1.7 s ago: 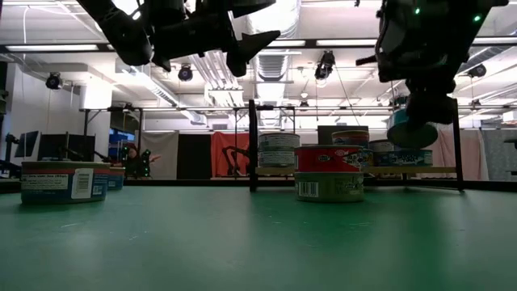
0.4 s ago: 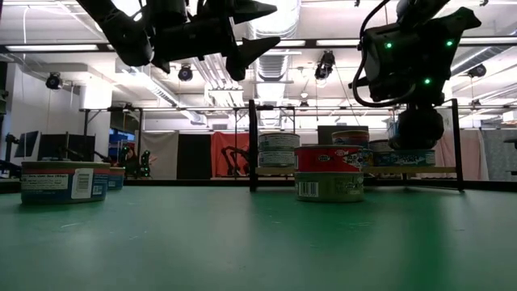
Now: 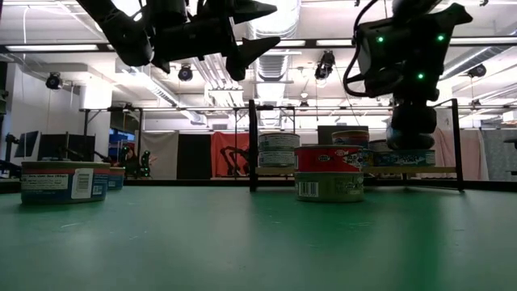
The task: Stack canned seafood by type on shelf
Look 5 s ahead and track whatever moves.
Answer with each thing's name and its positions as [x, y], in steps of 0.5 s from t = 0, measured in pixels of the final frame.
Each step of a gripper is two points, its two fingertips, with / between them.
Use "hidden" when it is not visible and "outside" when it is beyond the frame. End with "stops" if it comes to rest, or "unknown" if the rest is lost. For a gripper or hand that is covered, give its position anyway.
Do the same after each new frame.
teal seafood can: [410, 133] [410, 134] [413, 136] [417, 140] [419, 143] stops
teal seafood can: [412, 158] [413, 158] [417, 158] [422, 158] stops
robot's left gripper: [279, 37]/[276, 9] [279, 37]/[276, 9] [279, 38]/[276, 10] [279, 38]/[276, 10] [279, 38]/[276, 10] [279, 38]/[276, 10] [279, 38]/[276, 10] [279, 38]/[276, 10] [272, 9]/outside outside outside
robot's right gripper: [407, 139]/[408, 123] [408, 139]/[410, 121] [410, 137]/[413, 120] [412, 136]/[415, 119] [412, 136]/[416, 119] [415, 132]/[418, 115] [414, 130]/[417, 112] [399, 122]/[407, 108] [399, 101]/[405, 99] [412, 116]/[412, 116] [413, 131]/[413, 131]

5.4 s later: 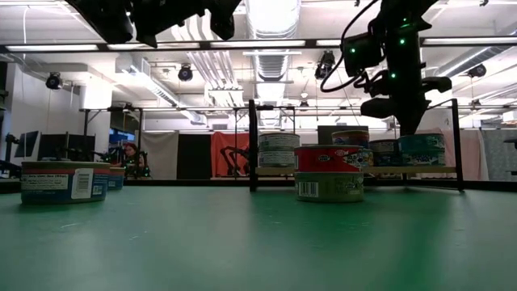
robot's left gripper: outside outside outside outside outside outside [277, 50]/[280, 16] [279, 92]/[287, 67] [293, 91]/[302, 73] [294, 112]/[304, 111] [297, 118]/[297, 118]
robot's right gripper: [410, 134]/[410, 134] [405, 137]/[405, 137] [396, 138]/[396, 138] [388, 129]/[388, 129] [366, 79]/[366, 80] [383, 83]/[383, 83] [404, 112]/[404, 112] [395, 130]/[395, 130] [381, 137]/[381, 137] [376, 142]/[376, 142] [367, 137]/[368, 138]

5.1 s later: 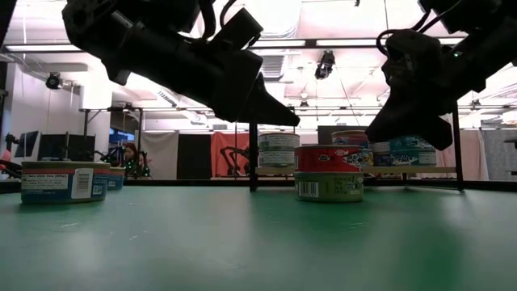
red seafood can: [328, 159] [328, 159] [328, 159] [328, 159] [328, 159] [328, 159] [327, 155] [320, 142] [318, 144] [316, 140] [326, 113]
robot's left gripper: [297, 120]/[297, 120] [298, 116]/[298, 116] [304, 117]/[304, 117] [307, 139]/[307, 139] [307, 142]/[307, 142] [306, 144]/[306, 144] [304, 148]/[304, 148] [302, 152]/[302, 152] [303, 150]/[303, 150] [303, 150]/[303, 150] [305, 137]/[305, 137]
robot's right gripper: [368, 136]/[369, 139] [362, 127]/[370, 143] [362, 126]/[372, 146] [361, 125]/[372, 146] [360, 124]/[372, 146] [358, 146]/[373, 166] [347, 134]/[362, 160] [342, 124]/[356, 153] [328, 117]/[338, 141] [317, 122]/[325, 139] [320, 116]/[325, 127]

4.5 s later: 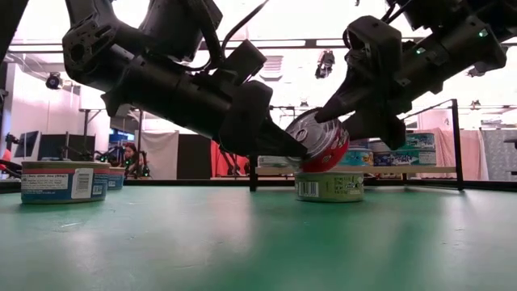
red seafood can: [316, 140] [326, 113] [336, 81] [336, 58] [325, 60] [314, 56] [297, 42] [290, 41] [278, 41] [261, 64] [258, 88]
robot's left gripper: [303, 150]/[303, 150] [305, 137]/[305, 137] [284, 64]/[284, 64] outside [277, 23]/[276, 22] [287, 32]/[281, 21] [291, 43]/[284, 31] [290, 42]/[286, 36] [274, 41]/[273, 33] [265, 57]/[263, 52] [257, 88]/[255, 83]
robot's right gripper: [317, 122]/[325, 139] [320, 116]/[325, 127] [351, 67]/[353, 79] [348, 48]/[349, 58] [334, 55]/[333, 61] [323, 44]/[322, 50] [305, 34]/[305, 40] [301, 37]/[302, 43] [311, 33]/[315, 48] [321, 38]/[325, 51] [322, 41]/[326, 53]

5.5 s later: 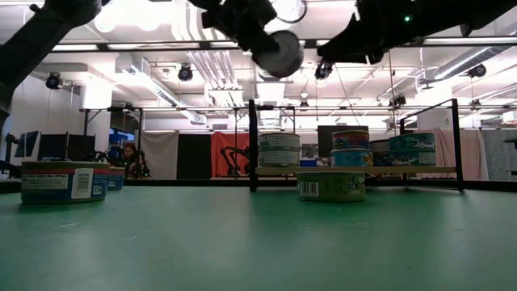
red seafood can: [279, 54] [297, 53] [306, 52] [310, 58] [308, 60] [293, 79] [283, 101] [286, 119] [281, 122] [278, 130] [276, 136]
robot's left gripper: [279, 55]/[274, 48] [296, 52]/[292, 45] [307, 47]/[304, 42] [302, 47]/[296, 31] [271, 25]/[266, 13] [230, 16]/[230, 8] [206, 10]/[206, 5] [188, 22]/[191, 23] [170, 21]/[173, 21] [167, 35]/[171, 35] [167, 38]/[170, 35]
robot's right gripper: [318, 53]/[324, 59] [312, 42]/[318, 51] [311, 44]/[314, 48] [311, 47]/[315, 51] [310, 48]/[314, 52] [290, 72]/[294, 77] [282, 89]/[287, 96] [284, 109]/[289, 116] [281, 112]/[286, 119] [277, 119]/[283, 126] [276, 127]/[282, 134]

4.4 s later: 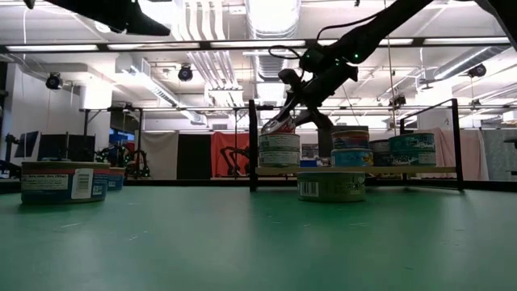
red seafood can: [279, 129] [276, 135] [275, 138] [276, 139] [279, 143] stops
robot's left gripper: [167, 33]/[170, 33] [168, 39]/[171, 36] [166, 41]/[169, 38] [166, 41]/[169, 39] [166, 42]/[169, 39] [166, 42]/[169, 39] [166, 42]/[169, 39] [170, 51]/[174, 47] [171, 54]/[176, 48] [179, 57]/[183, 46] [189, 52]/[194, 41]
robot's right gripper: [278, 118]/[284, 125] [276, 124]/[282, 131] [275, 130]/[281, 137] [273, 128]/[283, 138] [273, 127]/[285, 140] [273, 126]/[288, 141] [276, 127]/[292, 143] [274, 102]/[286, 118] [290, 77]/[297, 85] [346, 103]/[347, 104] [370, 133]/[370, 133]

